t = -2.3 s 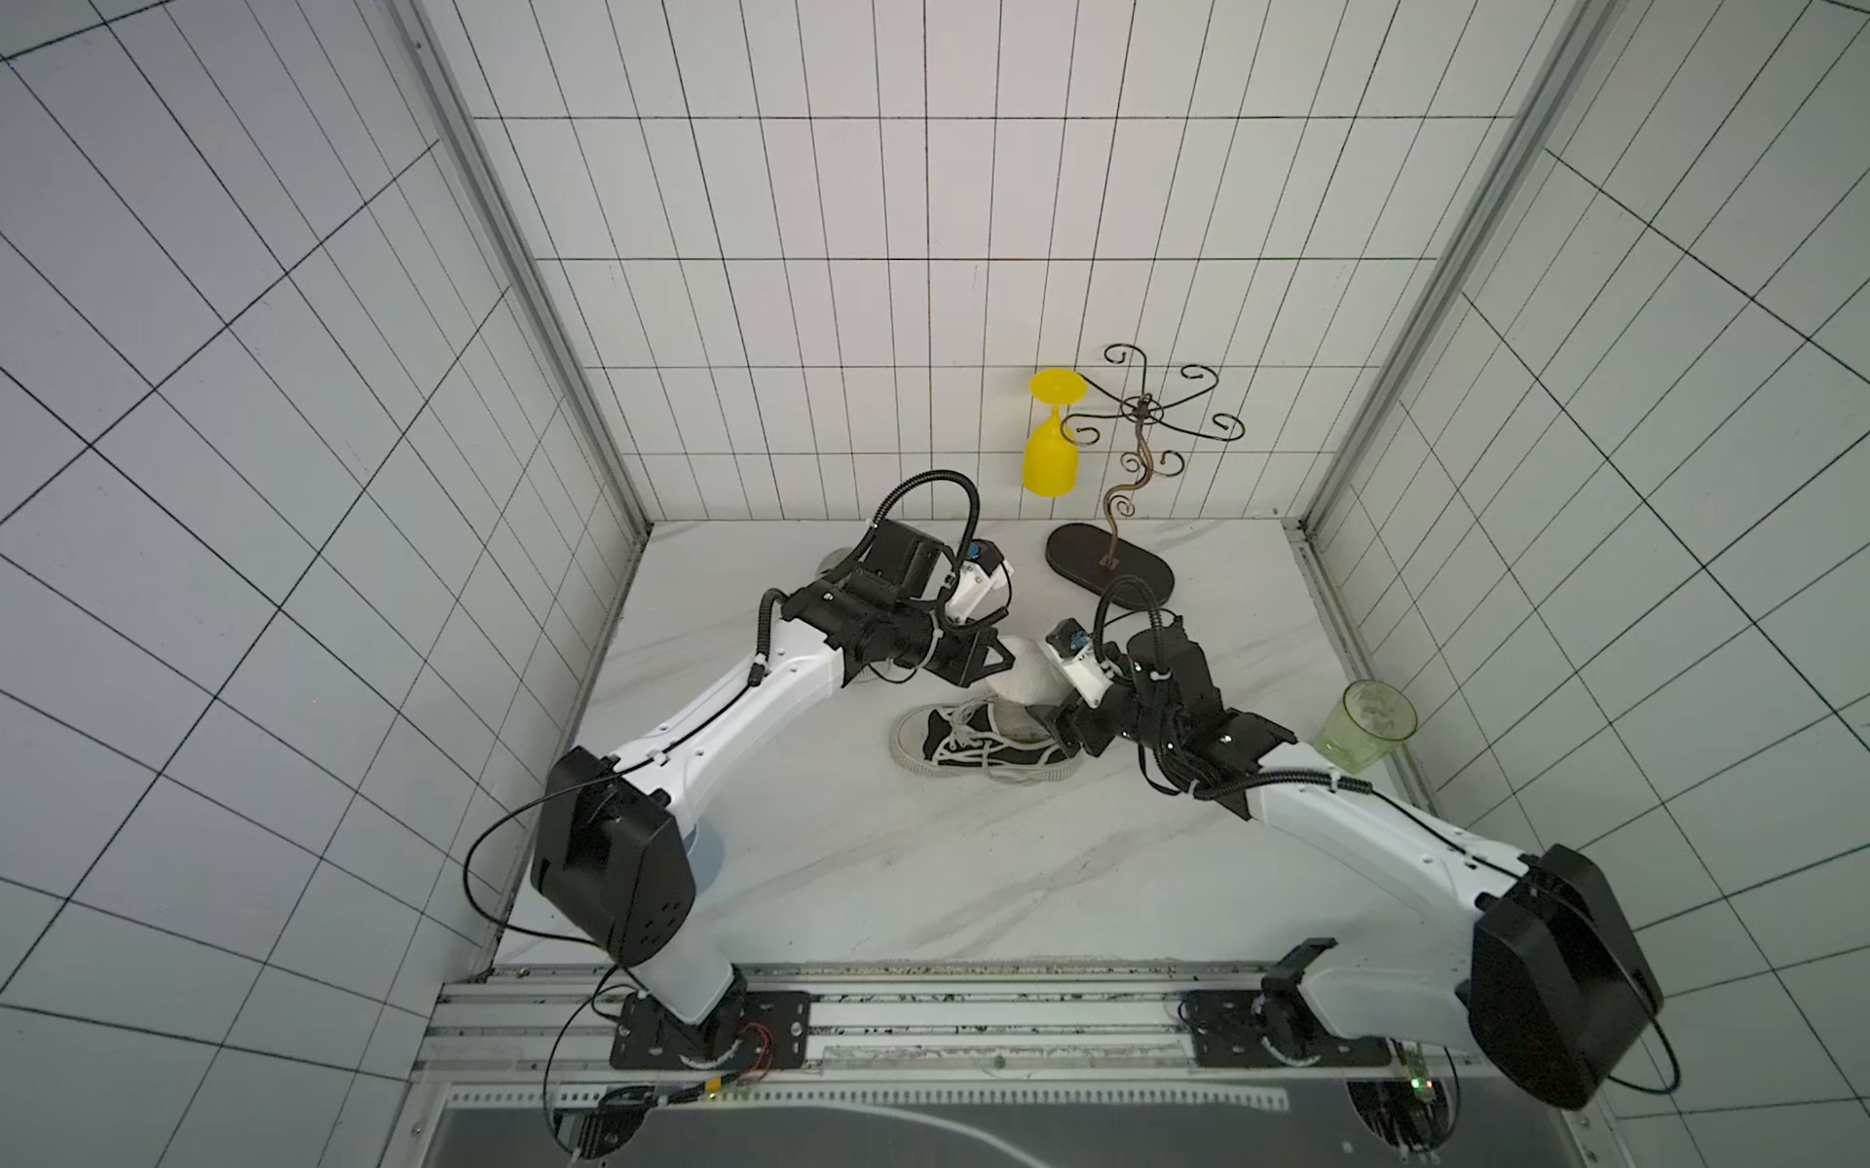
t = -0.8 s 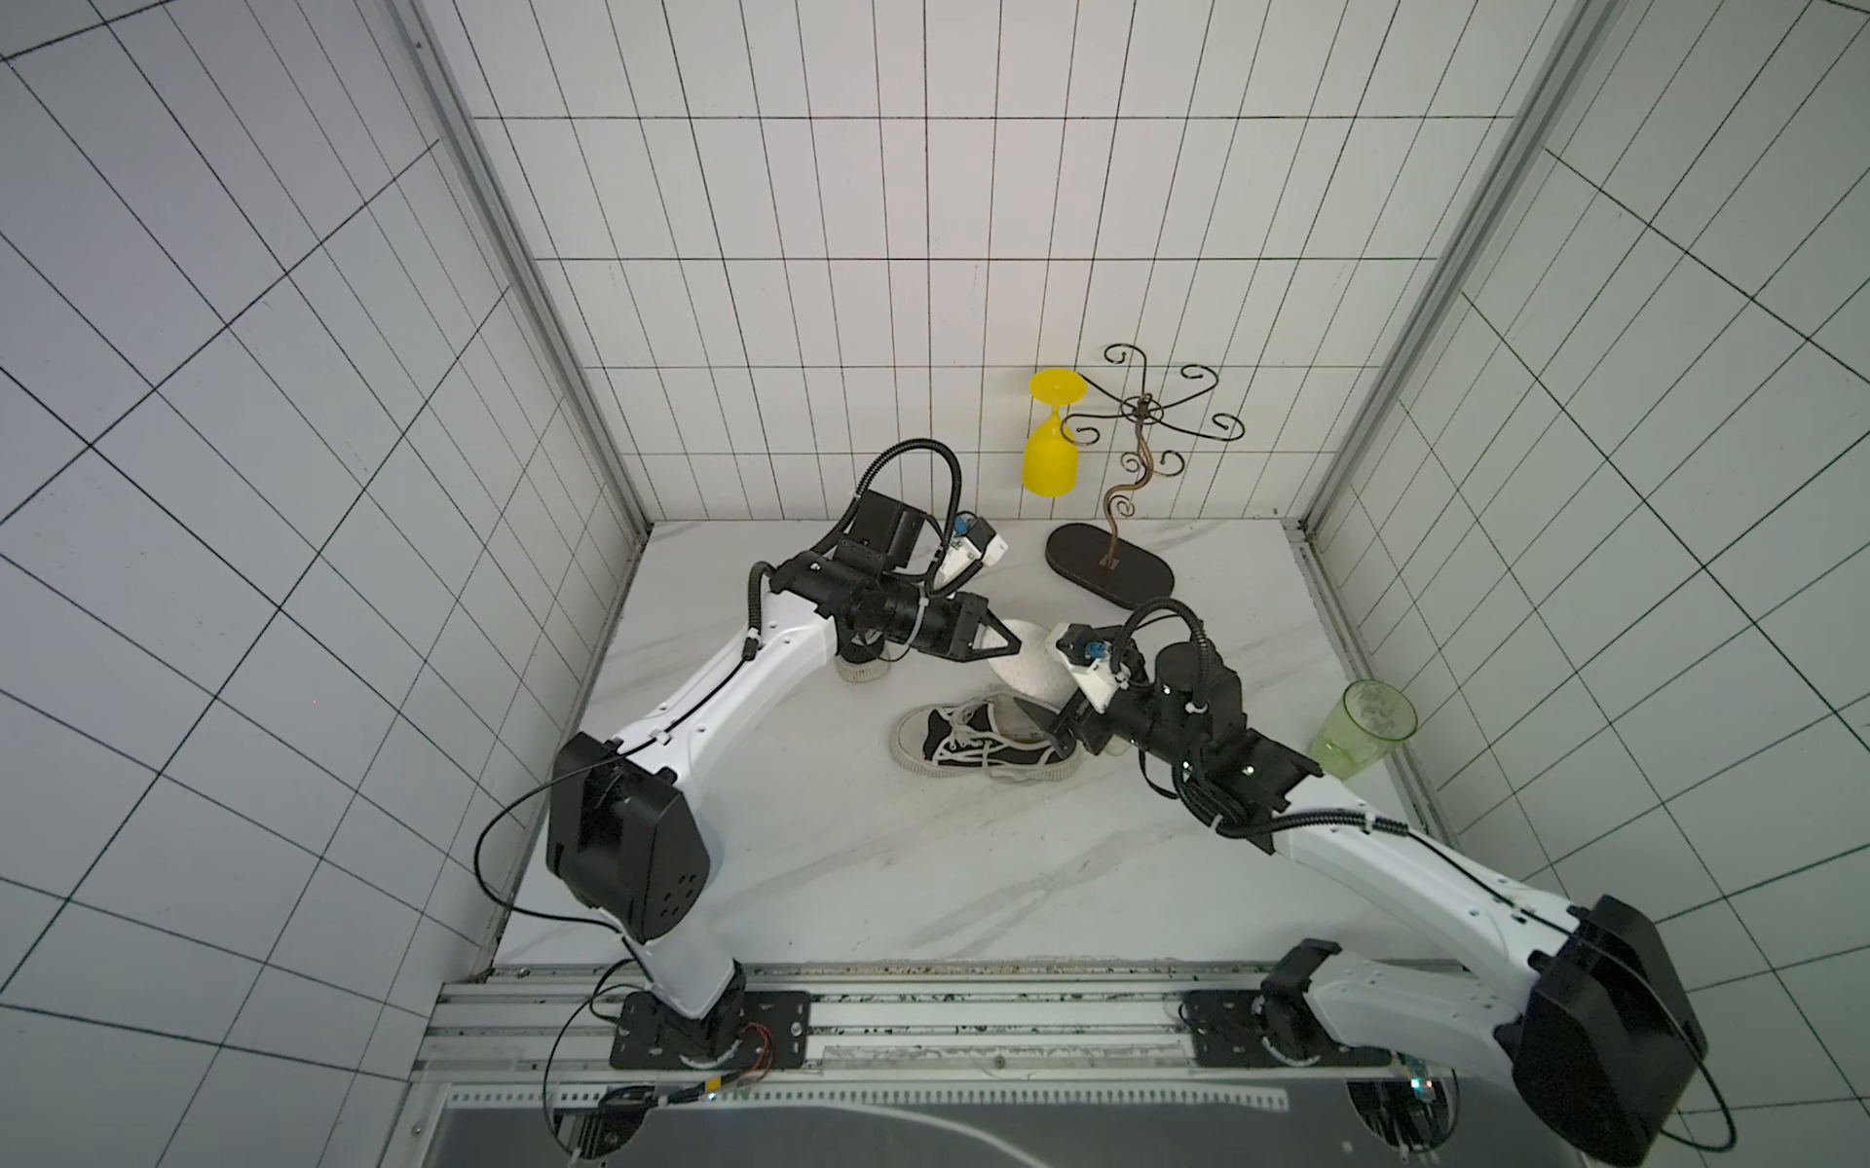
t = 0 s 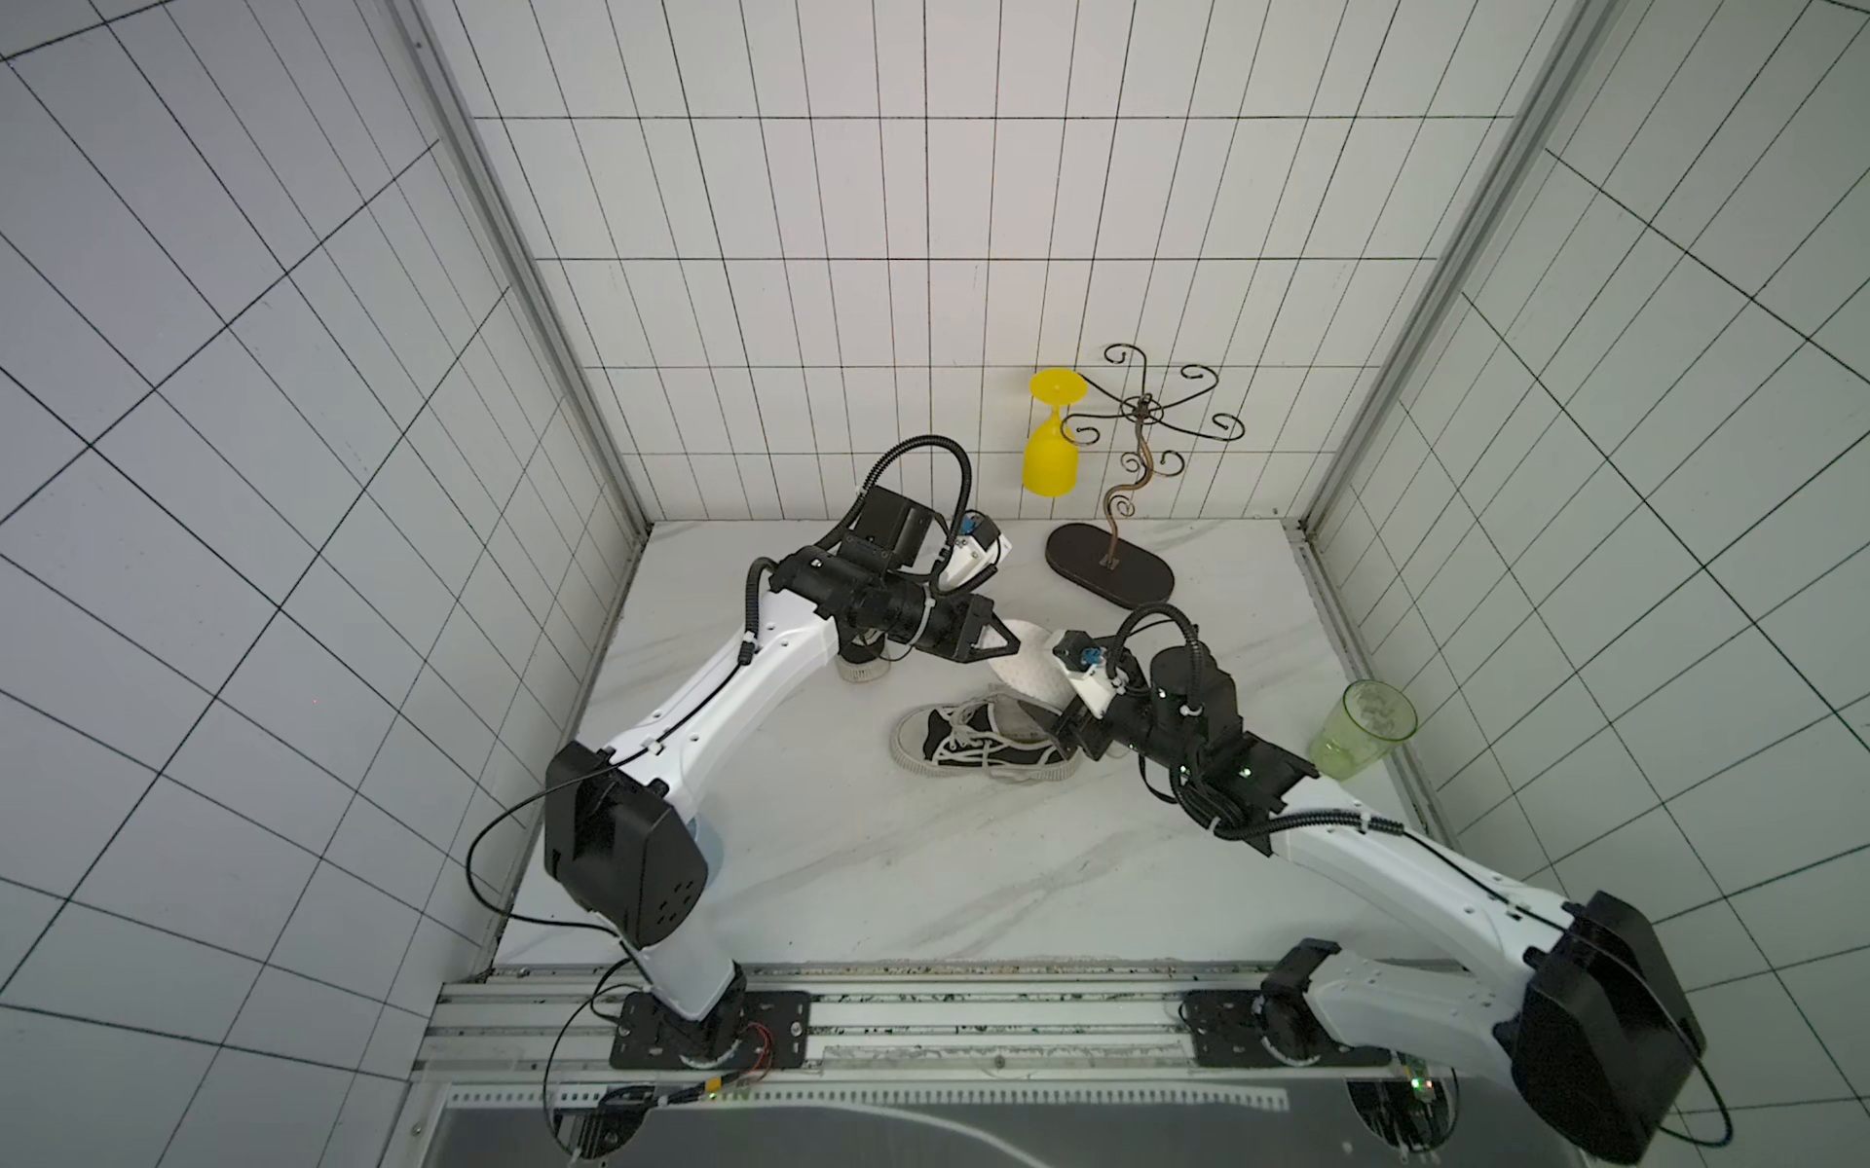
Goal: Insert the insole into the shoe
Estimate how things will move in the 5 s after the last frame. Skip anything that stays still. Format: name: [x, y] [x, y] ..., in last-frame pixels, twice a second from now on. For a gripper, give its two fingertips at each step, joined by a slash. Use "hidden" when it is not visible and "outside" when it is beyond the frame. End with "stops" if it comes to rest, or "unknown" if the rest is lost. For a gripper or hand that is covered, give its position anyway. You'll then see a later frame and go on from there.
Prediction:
white insole: [1023, 680] [1020, 680] [1020, 689] [1045, 703] [1134, 712] [1134, 712] [1134, 712] [1120, 732] [1095, 775] [1080, 797] [1071, 790]
left gripper: [1020, 648]/[1017, 637] [1014, 651]/[1011, 639] [1010, 646]/[1007, 634] [1002, 659]/[1004, 646] [982, 739]/[1000, 721] [988, 736]/[1006, 721] [996, 739]/[1017, 724] [985, 736]/[1006, 721] stops
right gripper: [1034, 718]/[1046, 704] [1031, 710]/[1043, 695] [1035, 714]/[1046, 701] [1058, 730]/[1072, 715] [1119, 739]/[1143, 724] [1122, 742]/[1145, 724] [1122, 742]/[1145, 724] [1111, 757]/[1134, 739] [1085, 791]/[1108, 774] [1065, 808]/[1088, 790] [1057, 799]/[1077, 781]

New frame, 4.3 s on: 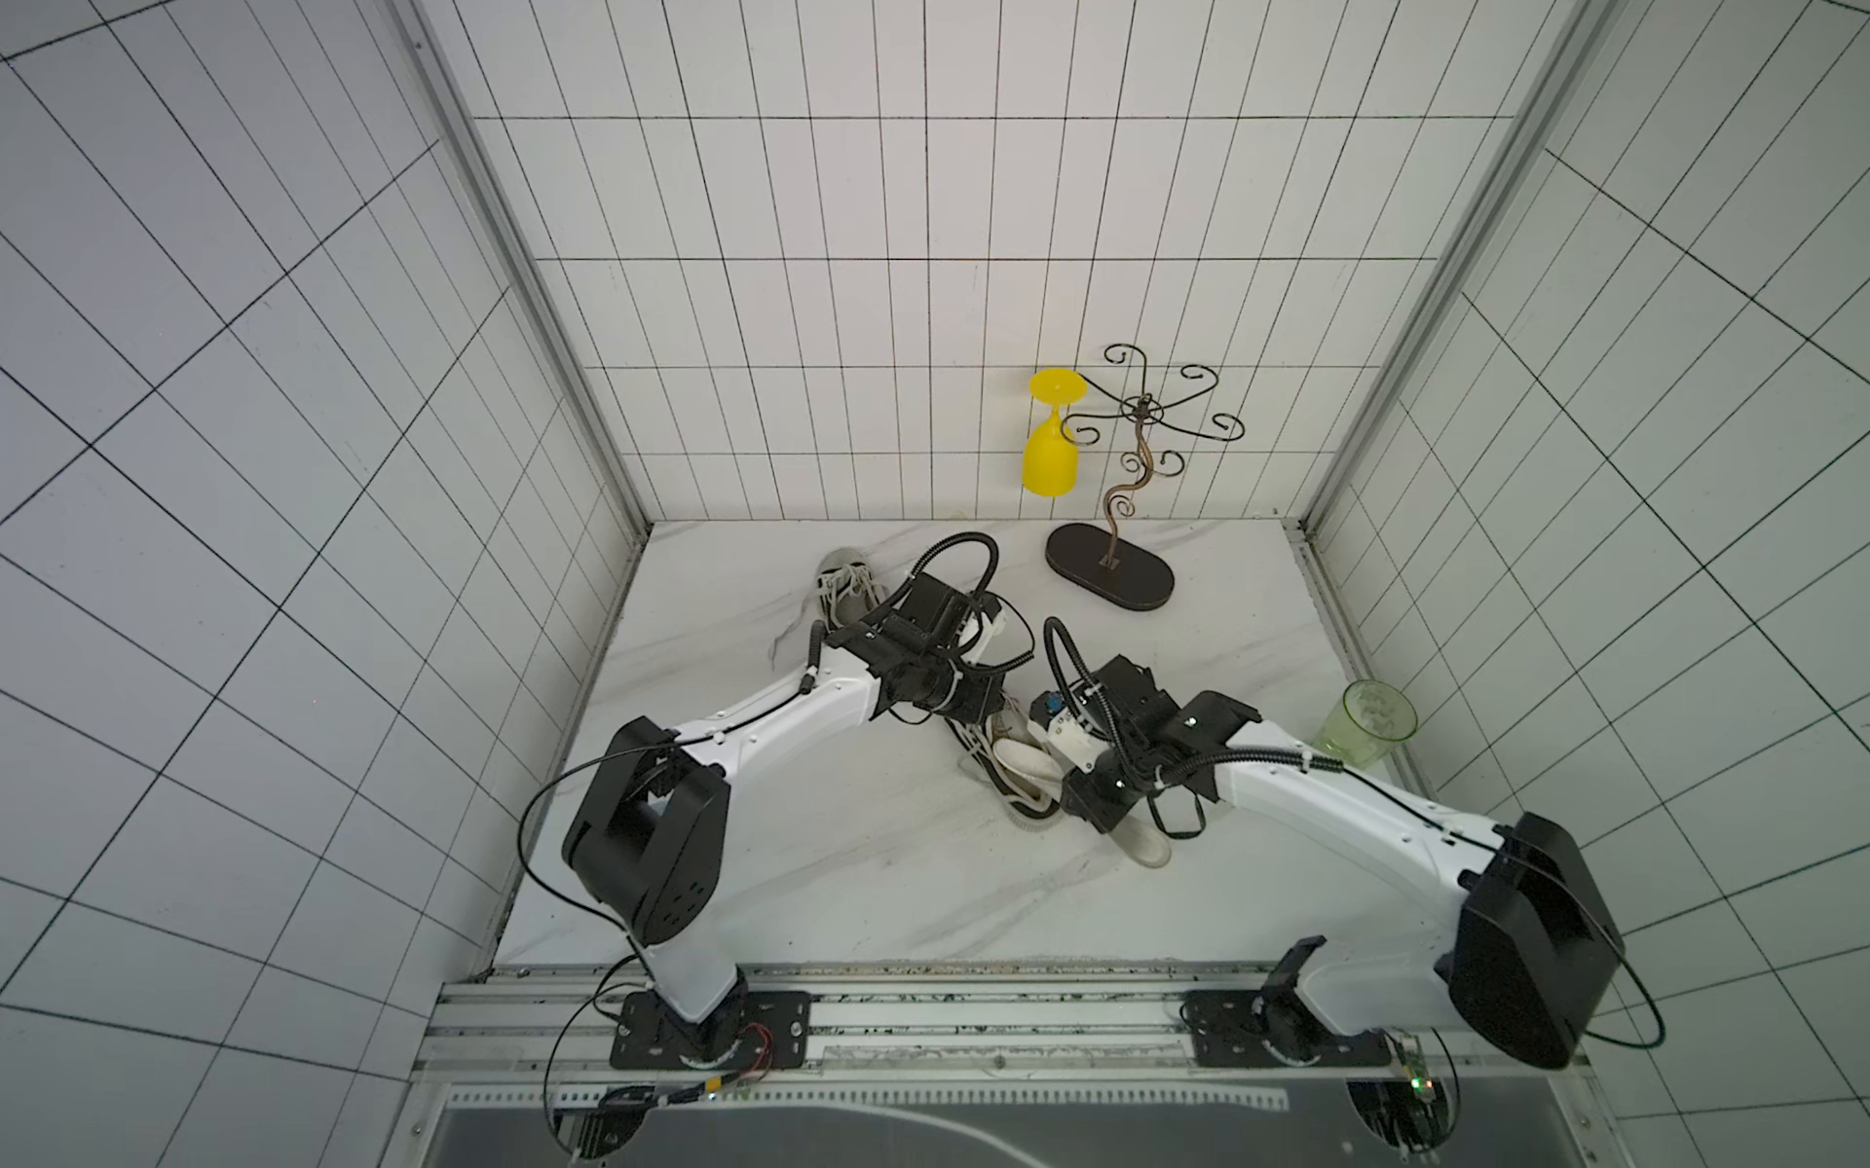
white insole: [1084, 800] [1075, 793] [1068, 785] [1064, 774] [1059, 764] [1048, 754] [1037, 744] [1031, 744] [1027, 747] stops
right gripper: [1069, 812]/[1093, 794] [1061, 803]/[1082, 785] [1053, 794]/[1073, 777] [1046, 783]/[1068, 767] [1039, 773]/[1062, 758] [1029, 764]/[1052, 749] [1019, 755]/[1042, 741] [1017, 756]/[1039, 740] [1017, 759]/[1037, 742] [1017, 762]/[1034, 744] [1004, 751]/[1022, 735]

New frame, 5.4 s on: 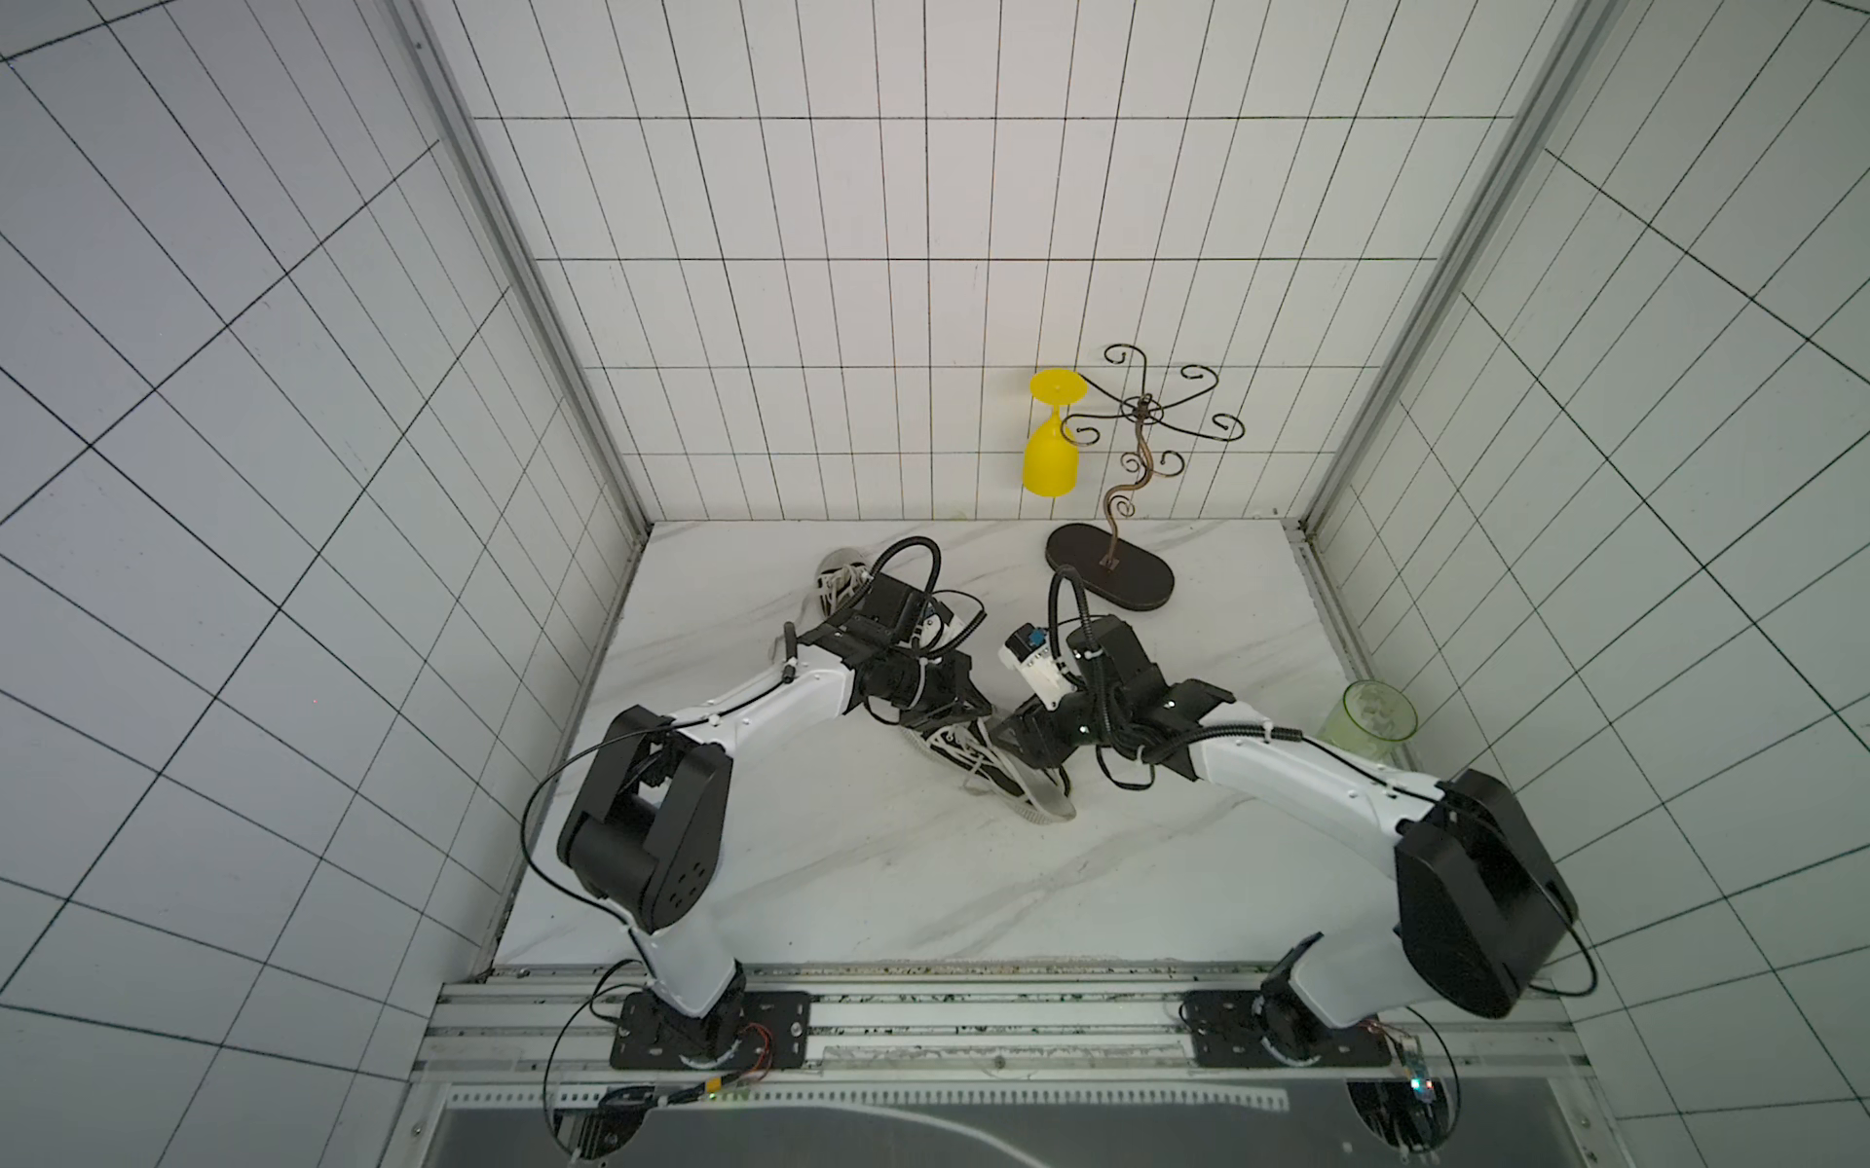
white insole: [1014, 759] [1011, 747] [1011, 745] [1011, 742] [1021, 724] [1038, 730] [1048, 739] [1048, 744] [1039, 750] [1029, 747] [1021, 745]
left gripper: [970, 727]/[991, 710] [965, 715]/[985, 698] [968, 714]/[989, 697] [972, 713]/[992, 695] [985, 707]/[1005, 689] [993, 714]/[1011, 697] [1003, 725]/[1022, 707] [1010, 731]/[1031, 713] [1008, 732]/[1028, 715] stops
right gripper: [993, 742]/[1011, 727] [1062, 774]/[1065, 754] [1050, 777]/[1055, 760] [1038, 779]/[1046, 766] [1058, 756]/[1066, 744] [1092, 761]/[1101, 747] [1100, 760]/[1112, 749] [1092, 753]/[1107, 746] [1076, 754]/[1090, 747] [1058, 755]/[1069, 744] [1038, 756]/[1049, 742]

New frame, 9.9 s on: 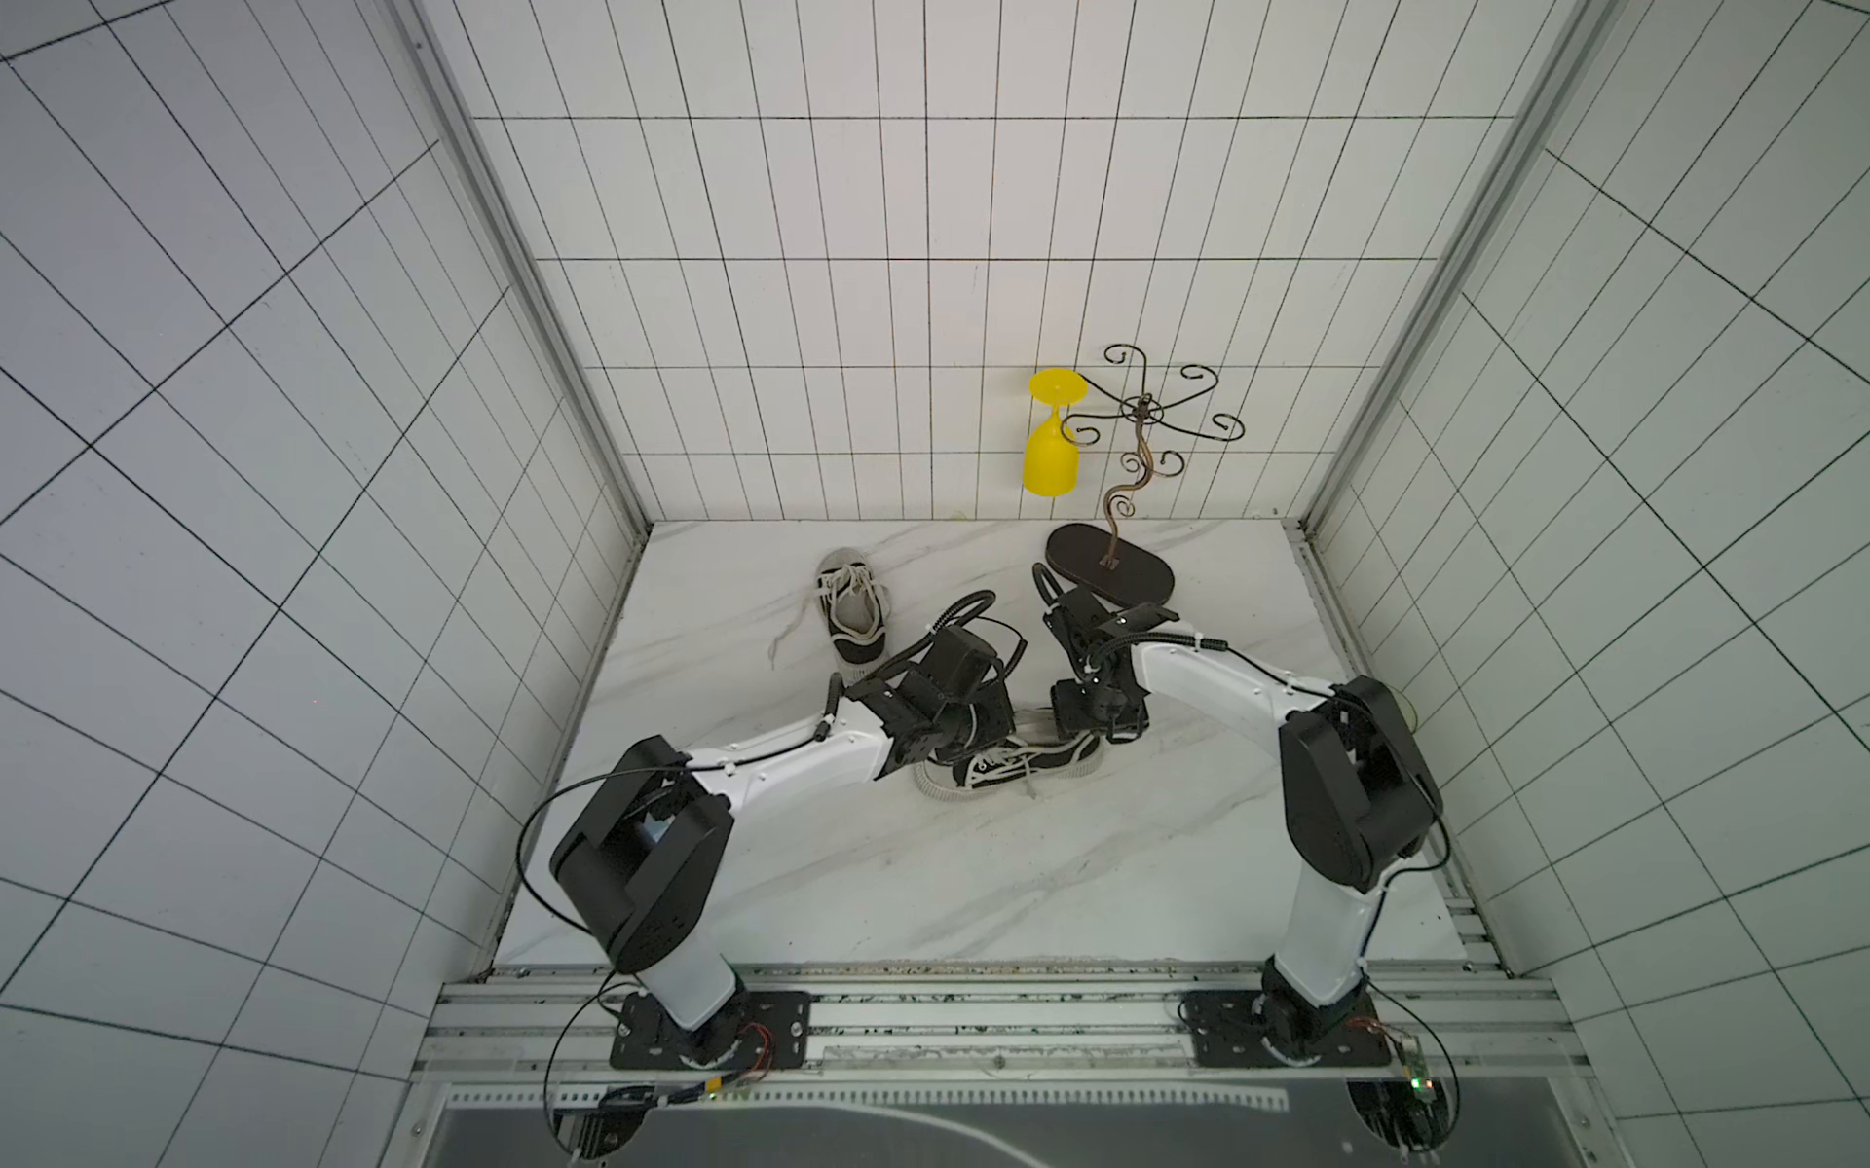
white insole: [1023, 736] [1026, 736] [1023, 736] [1032, 736] [1030, 736] [1021, 726] [1026, 695] hidden [1024, 678] [1010, 670] [979, 659]
black sneaker with white laces: [1008, 753] [1011, 750] [1011, 750] [1027, 753] [1024, 753] [1003, 736] [1000, 679] [1003, 655] [1020, 667] [1007, 665] [976, 655]
left gripper: [985, 750]/[1008, 733] [991, 750]/[1014, 733] [991, 750]/[1014, 733] [995, 753]/[1018, 736] [999, 751]/[1022, 734] [1001, 731]/[1024, 715] [1011, 680]/[1031, 668] [1003, 660]/[1023, 651] [994, 640]/[1016, 625] [915, 610]/[930, 587] [815, 611]/[825, 595]
right gripper: [1058, 733]/[1072, 727] [1066, 724]/[1081, 718] [1061, 739]/[1075, 733] [1082, 739]/[1096, 733] [1079, 737]/[1094, 731] [1066, 725]/[1079, 714] [1065, 700]/[1071, 684] [1077, 702]/[1086, 689] [1085, 708]/[1094, 693] [1051, 696]/[1060, 681] [1009, 664]/[1017, 649]

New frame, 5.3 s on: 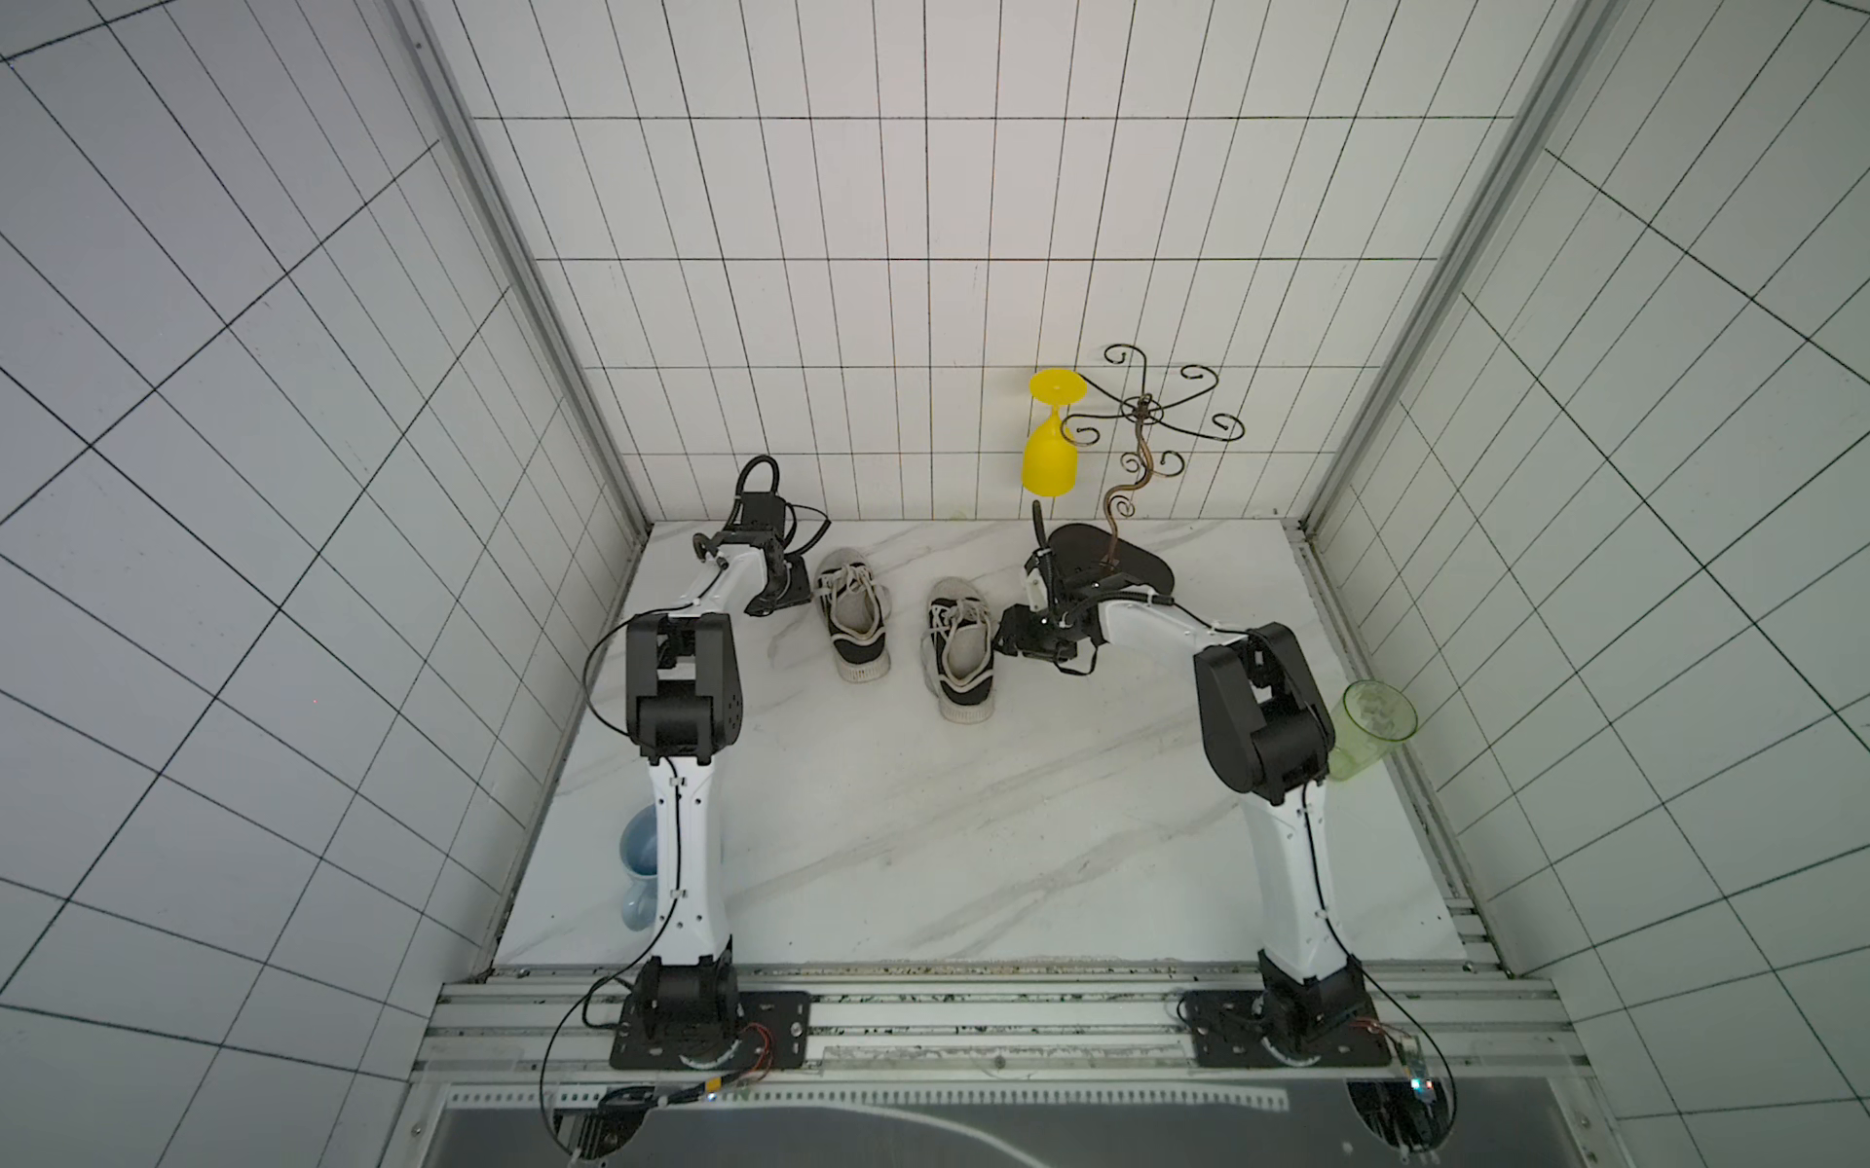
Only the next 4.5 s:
white insole: [961, 654] [947, 660] [944, 660] [944, 660] [932, 657] [932, 657] [932, 657] [933, 649] [934, 637] [935, 624]
black sneaker with white laces: [958, 648] [944, 651] [941, 654] [941, 654] [932, 651] [932, 651] [932, 651] [933, 644] [934, 631] [935, 619]
left gripper: [798, 607]/[809, 593] [847, 622]/[859, 604] [821, 616]/[833, 604] [824, 642]/[836, 631] stops
right gripper: [993, 648]/[999, 634] [976, 639]/[982, 625] [996, 610]/[1005, 599] [967, 675]/[973, 660] [955, 677]/[961, 663] [955, 671]/[961, 657] [954, 651]/[960, 637] [953, 635]/[959, 620] stops

